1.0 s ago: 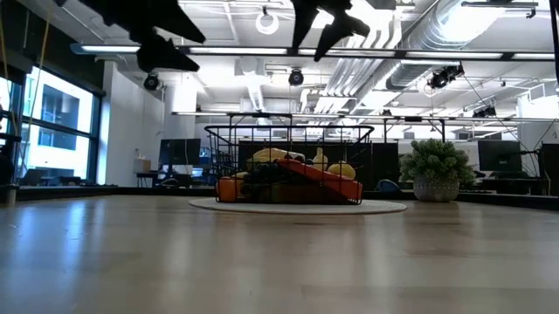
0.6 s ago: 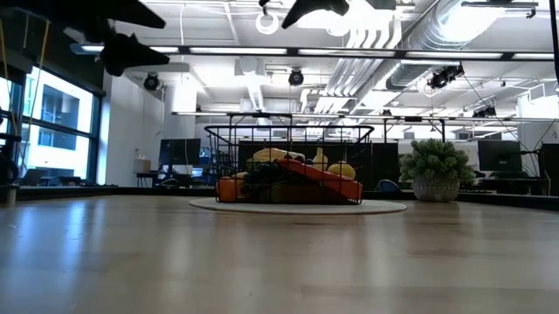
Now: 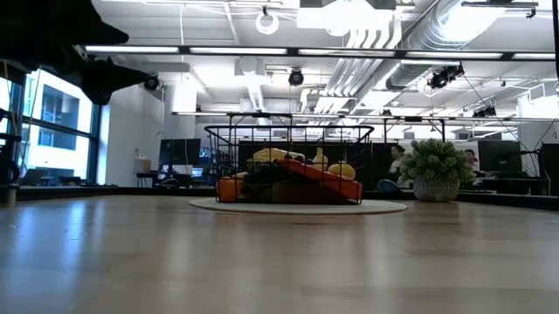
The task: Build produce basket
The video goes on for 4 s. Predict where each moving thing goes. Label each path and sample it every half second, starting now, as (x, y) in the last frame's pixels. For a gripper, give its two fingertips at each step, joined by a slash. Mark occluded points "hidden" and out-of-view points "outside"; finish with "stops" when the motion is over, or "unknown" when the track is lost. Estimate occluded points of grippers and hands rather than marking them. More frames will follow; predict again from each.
robot's left gripper: (155, 81)/(140, 49) (154, 80)/(136, 48) (155, 85)/(141, 63) stops
robot's right gripper: outside outside outside (435, 31)/(433, 52) (445, 65)/(442, 83) (443, 81)/(437, 100) stops

